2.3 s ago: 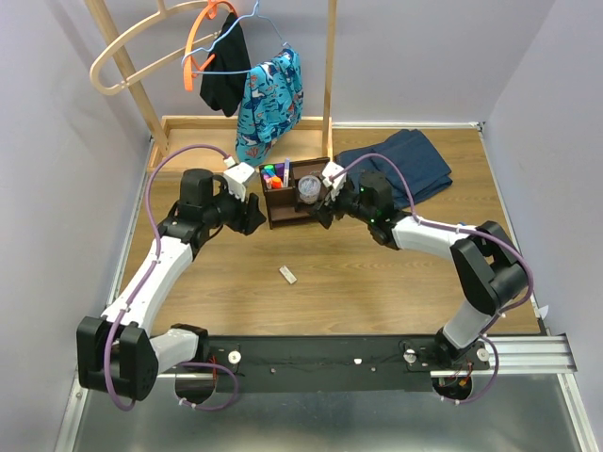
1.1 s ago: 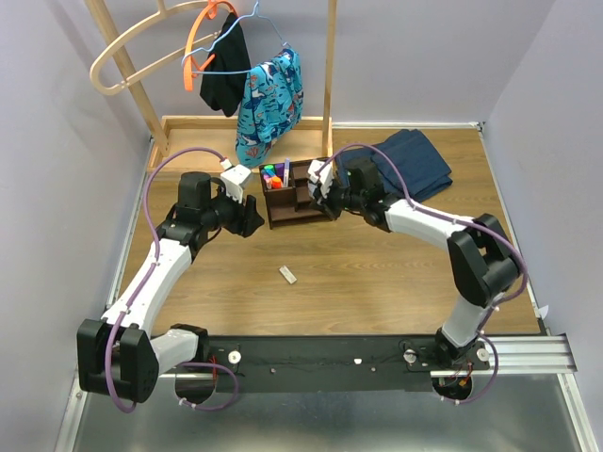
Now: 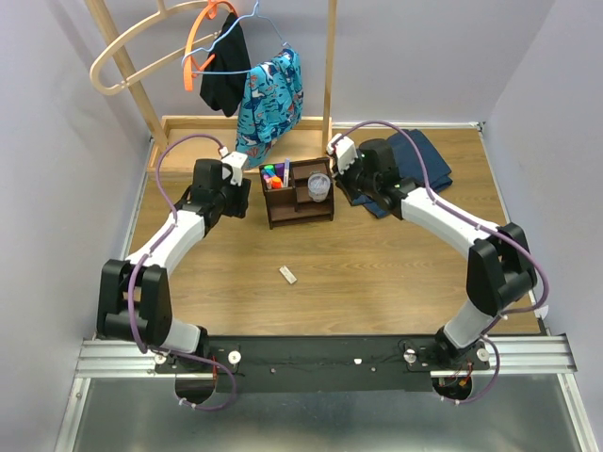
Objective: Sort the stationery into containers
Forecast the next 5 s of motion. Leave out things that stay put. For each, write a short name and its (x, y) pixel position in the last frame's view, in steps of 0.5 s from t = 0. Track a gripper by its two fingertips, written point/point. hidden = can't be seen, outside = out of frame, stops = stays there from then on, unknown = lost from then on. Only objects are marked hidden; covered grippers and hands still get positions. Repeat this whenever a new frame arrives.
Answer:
clear jar of paper clips: (318, 187) (316, 188) (311, 190) (310, 191) stops
robot's left gripper: (229, 199)/(246, 204) (227, 189)/(243, 193) (226, 188)/(243, 192) (226, 189)/(243, 193) (224, 192)/(241, 196) (220, 193)/(237, 197) (221, 193)/(238, 197) (221, 193)/(238, 197) (220, 198)/(239, 202) (224, 208)/(242, 213) (222, 210)/(239, 215)
robot's right gripper: (336, 184)/(336, 184) (327, 181)/(327, 181) (323, 186)/(323, 186) (328, 197)/(328, 197) (321, 198)/(321, 198) (315, 202)/(315, 202) (316, 198)/(316, 198) (318, 198)/(318, 198) (394, 207)/(406, 197) (435, 231)/(448, 218) (449, 227)/(461, 215)

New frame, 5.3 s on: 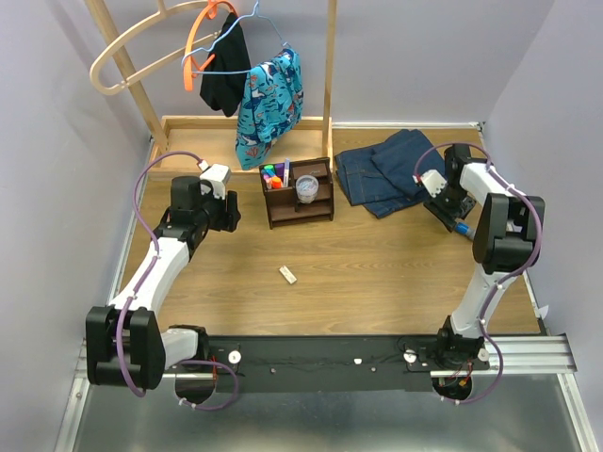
blue and grey glue stick: (465, 231) (465, 231) (465, 231) (465, 231) (465, 231) (462, 218) (434, 196) (351, 179) (324, 171) stops
robot's right gripper: (450, 231)/(462, 219) (451, 229)/(462, 219) (453, 228)/(463, 218) (455, 233)/(464, 224) (455, 233)/(463, 225) (453, 231)/(458, 226) (430, 181)/(436, 177) (347, 172)/(351, 166) (319, 169)/(322, 162) stops

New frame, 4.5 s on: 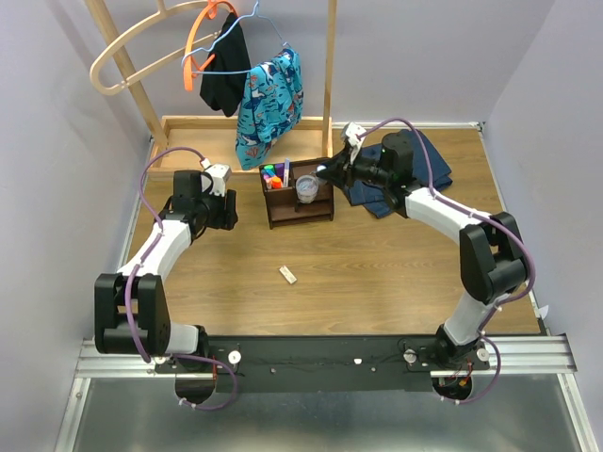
blue and grey glue stick: (322, 174) (325, 173) (327, 181) (324, 186) stops
robot's left gripper: (219, 214)/(236, 218) (219, 214)/(236, 218) (219, 214)/(236, 218) (219, 214)/(236, 218) (219, 215)/(236, 219) (219, 215)/(236, 219) (220, 216)/(237, 220) (220, 218)/(237, 221) (216, 212)/(234, 217) (207, 222)/(226, 226) (193, 220)/(215, 223)
robot's right gripper: (317, 173)/(320, 166) (319, 171)/(323, 164) (322, 180)/(325, 173) (318, 185)/(322, 179) (317, 190)/(325, 176) (318, 188)/(326, 172) (319, 190)/(326, 172) (322, 192)/(328, 173) (334, 210)/(343, 189) (297, 273)/(310, 257) (282, 276)/(294, 265)

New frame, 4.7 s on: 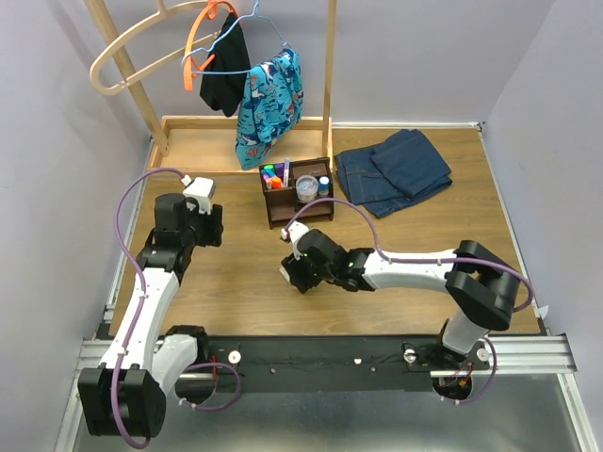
small white eraser: (287, 275) (287, 275) (286, 276) hidden hidden hidden hidden hidden hidden hidden (313, 208)
robot's left gripper: (201, 223)/(221, 226) (193, 220)/(214, 223) (190, 222)/(211, 224) (189, 222)/(211, 225) (193, 222)/(214, 224) (194, 222)/(215, 225) (196, 223)/(217, 226) (196, 223)/(217, 226) (197, 224)/(217, 225) (199, 223)/(219, 225) (200, 209)/(229, 212)
robot's right gripper: (291, 280)/(303, 267) (284, 278)/(295, 268) (289, 280)/(295, 276) (296, 275)/(300, 272) (324, 230)/(328, 229) (317, 219)/(321, 217) (316, 214)/(320, 212) (312, 211)/(317, 209) (309, 211)/(320, 208) (321, 215)/(336, 210) (403, 194)/(429, 195)

